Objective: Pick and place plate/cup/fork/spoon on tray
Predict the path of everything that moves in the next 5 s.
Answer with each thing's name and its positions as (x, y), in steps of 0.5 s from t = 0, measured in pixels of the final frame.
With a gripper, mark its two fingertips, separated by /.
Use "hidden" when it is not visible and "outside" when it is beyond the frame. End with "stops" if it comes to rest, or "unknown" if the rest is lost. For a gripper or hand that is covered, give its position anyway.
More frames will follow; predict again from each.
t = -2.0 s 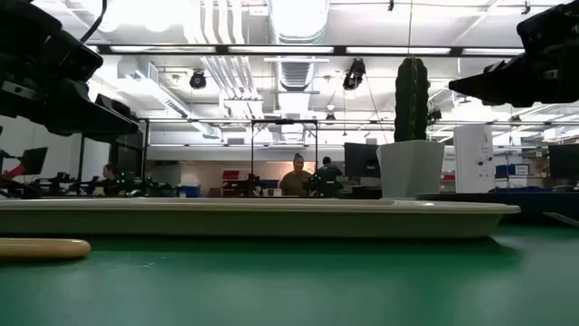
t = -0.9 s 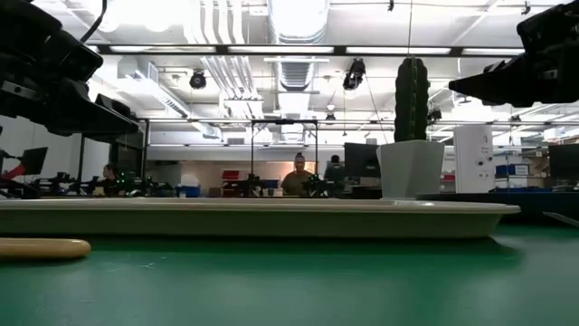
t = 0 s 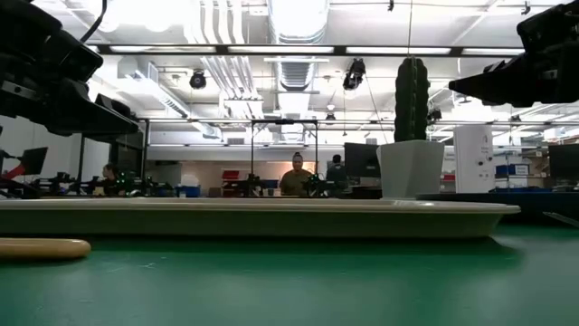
robot's left gripper: (129, 134)/(125, 133) (129, 134)/(125, 133) (129, 134)/(125, 133) (129, 134)/(125, 133) (131, 134)/(127, 133) (150, 61)/(147, 57) (153, 10)/(150, 3) outside outside outside outside
robot's right gripper: (457, 98)/(454, 98) (457, 98)/(454, 98) (457, 98)/(454, 98) (457, 98)/(454, 98) (457, 98)/(454, 98) (456, 91)/(453, 92) (455, 87)/(453, 91) stops

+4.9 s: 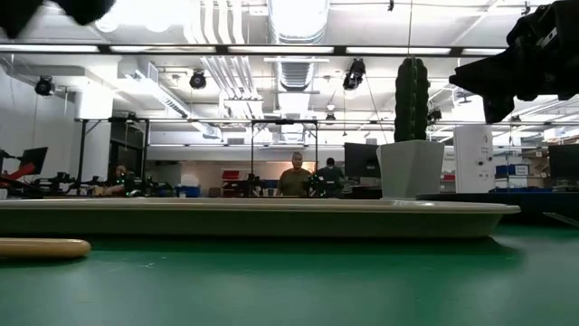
grey-blue cup: hidden hidden hidden hidden hidden (100, 69) (151, 125) (162, 165) (161, 171) stops
robot's left gripper: outside outside outside outside outside (81, 24)/(81, 24) (168, 101)/(168, 101) (170, 146)/(170, 146) (168, 148)/(168, 148) (166, 147)/(171, 149) (166, 135)/(173, 135)

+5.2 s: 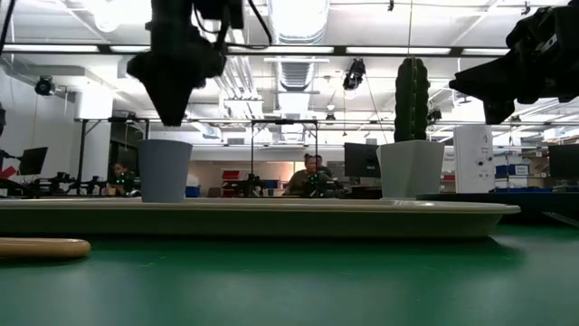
robot's left gripper: (167, 121)/(174, 120) (208, 63)/(214, 57) (207, 58)/(213, 51) (219, 20)/(218, 18) outside outside (150, 12)/(150, 12) (157, 15)/(157, 15) (157, 12)/(157, 12) stops
robot's right gripper: (456, 89)/(453, 92) (456, 89)/(453, 93) (456, 90)/(453, 94) (456, 90)/(453, 94) (452, 67)/(450, 72) (453, 13)/(449, 20) (431, 38)/(429, 43) (492, 104)/(491, 108) (514, 149)/(511, 150) (515, 158)/(512, 159) (512, 173)/(501, 173)

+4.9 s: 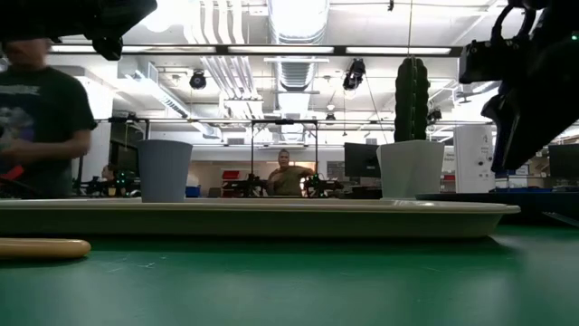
dark grey plate: (508, 206) (508, 206) (508, 206) (506, 197) (487, 165) (398, 137) (303, 168) (272, 189) (270, 196) stops
robot's right gripper: (510, 167)/(500, 168) (492, 187)/(485, 182) (496, 208)/(494, 206) (501, 190)/(501, 190) (481, 132)/(481, 132) (394, 113)/(394, 113) (306, 164)/(306, 164) (289, 203)/(289, 203) (291, 196)/(286, 191) (412, 105)/(402, 114) outside

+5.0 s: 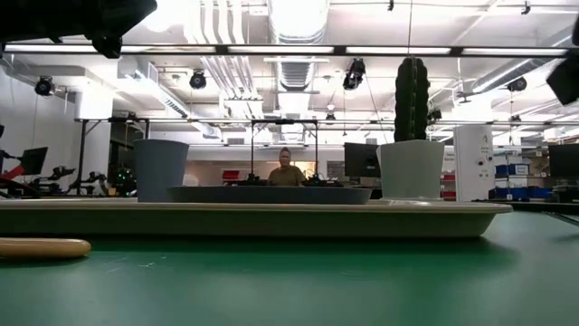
fork with wooden handle: (564, 218) (560, 218) hidden (525, 114) (480, 95) (428, 128) (413, 172) (414, 198) hidden hidden hidden
robot's left gripper: (157, 10)/(157, 10) (157, 10)/(157, 10) (157, 10)/(157, 10) (156, 6)/(156, 6) (155, 1)/(155, 1) outside stops
robot's right gripper: outside outside outside (545, 125)/(549, 127) (436, 100)/(442, 103) (393, 149)/(397, 150) (394, 186)/(397, 186) (379, 200)/(392, 201) (378, 168)/(395, 170) (367, 153)/(368, 154) (366, 165)/(368, 165)

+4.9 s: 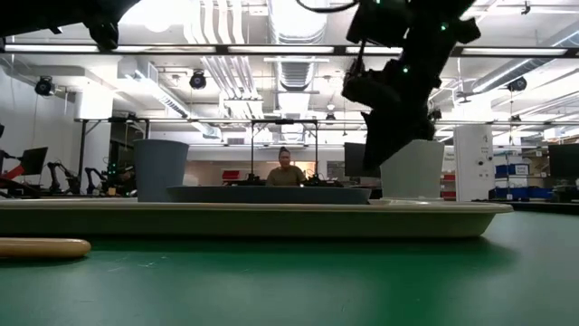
dark grey plate: (270, 197) (270, 197) (270, 197) (270, 197) (308, 197) stops
fork with wooden handle: hidden hidden hidden hidden (434, 200) (385, 177) hidden hidden hidden hidden hidden
beige tray: (250, 219) (250, 219) (250, 219) (250, 219) (280, 225) stops
spoon with wooden handle: (43, 248) (43, 248) (43, 248) (43, 248) (28, 256) stops
robot's right gripper: (365, 166)/(365, 166) (355, 173)/(367, 176) (356, 194)/(369, 195) (359, 199)/(364, 199) (357, 181)/(357, 181) (347, 97)/(347, 97) (349, 64)/(349, 64) (414, 175)/(415, 175) (423, 190)/(429, 187) (423, 148)/(424, 146) (418, 97)/(419, 96)

